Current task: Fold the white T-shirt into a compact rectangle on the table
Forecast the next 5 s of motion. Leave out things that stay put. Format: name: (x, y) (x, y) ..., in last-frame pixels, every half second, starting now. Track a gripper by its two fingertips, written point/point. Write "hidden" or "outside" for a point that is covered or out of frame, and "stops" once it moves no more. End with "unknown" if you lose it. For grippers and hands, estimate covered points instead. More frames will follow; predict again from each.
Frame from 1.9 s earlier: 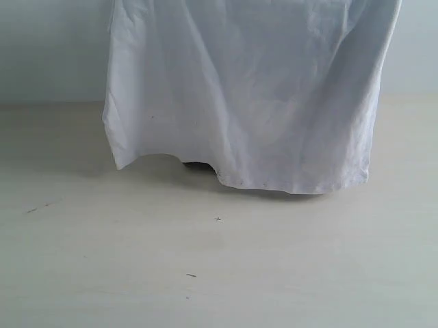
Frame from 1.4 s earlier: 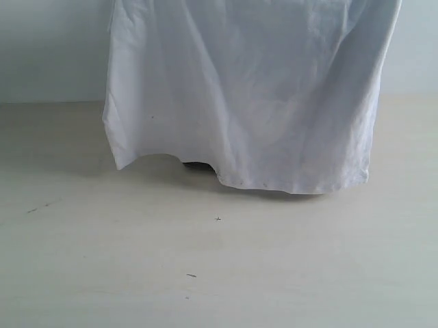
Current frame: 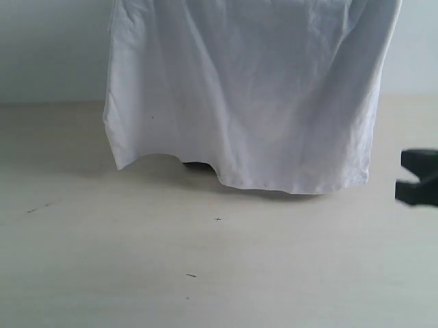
white T-shirt with red lettering: (246, 85) (246, 85) (246, 85) (249, 85) (267, 78) (267, 79) (266, 80) (266, 81) (266, 81) (264, 81) (261, 79)
dark brown wicker basket: (267, 90) (267, 90) (267, 90) (269, 89) (281, 82) stops
robot's right gripper: (404, 164)/(404, 164) (280, 94)/(280, 93) (244, 119)/(258, 71) (250, 116)/(274, 88) (288, 84)/(321, 73) (283, 87)/(303, 85) (266, 82)/(267, 81) (334, 52)/(370, 30) (400, 28)/outside (373, 64)/(404, 49) (366, 47)/(367, 47)

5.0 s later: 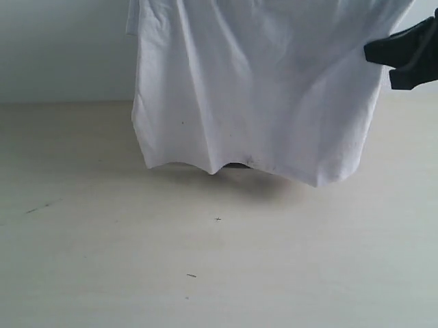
white T-shirt with red lettering: (261, 79) (294, 58) (328, 14) hidden (421, 150) (306, 167) (200, 167) (160, 176) (155, 194) (182, 206) (197, 222)
dark brown wicker basket: (281, 83) (283, 83) (305, 96) (306, 93) stops
robot's right gripper: (366, 47)/(367, 47) outside outside outside outside outside outside outside outside outside (288, 66)/(289, 65)

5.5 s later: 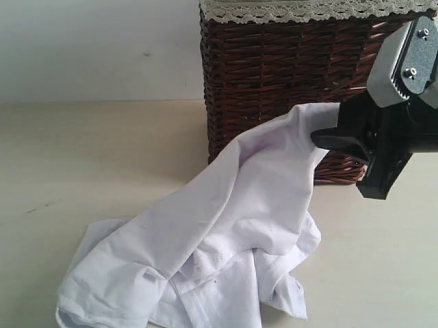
white T-shirt with red lettering: (209, 239) (209, 237) (209, 235) (209, 234) (209, 234) (209, 234) (208, 232) (213, 227) (248, 214) (291, 216) (308, 256)
robot's right gripper: (309, 136)/(318, 116) (333, 84)/(369, 22) outside/(252, 258) outside/(241, 327) outside/(237, 312) (219, 316)/(220, 308) outside (306, 184)/(307, 182) (385, 58)/(387, 56) outside outside

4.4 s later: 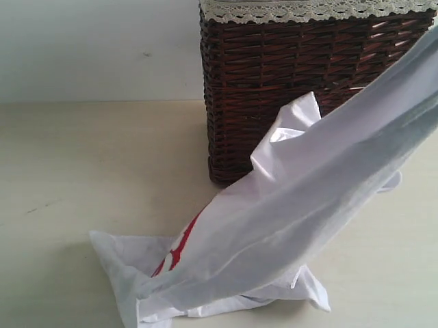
white T-shirt with red lettering: (287, 208) (305, 248) (308, 257) (307, 258) (307, 258) (307, 258) (312, 257) (333, 251) (337, 258) stops
robot's right gripper: outside outside outside (424, 197)/outside (382, 232)/(427, 229) (388, 250)/(430, 252) (400, 243)/(401, 243) outside outside outside outside

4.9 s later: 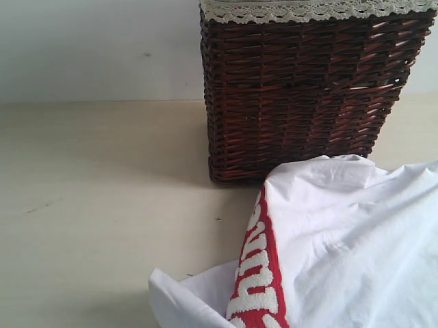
robot's left gripper: outside outside outside outside outside (34, 199)/(34, 199) (93, 117)/(93, 117) (157, 224)/(163, 236) (211, 239)/(212, 263) (212, 257)/(209, 284) (220, 266)/(214, 294)

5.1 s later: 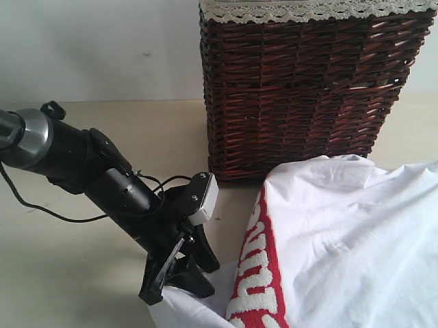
white T-shirt with red lettering: (337, 258) (337, 258) (316, 254) (283, 250) stops
robot's left gripper: (218, 271)/(212, 298) (220, 267)/(215, 294) (206, 244)/(206, 246) (179, 193)/(180, 194) (170, 176)/(171, 177) stops
robot's right gripper: outside outside outside outside outside outside outside outside outside (432, 237)/(432, 237) (411, 310)/(411, 310)

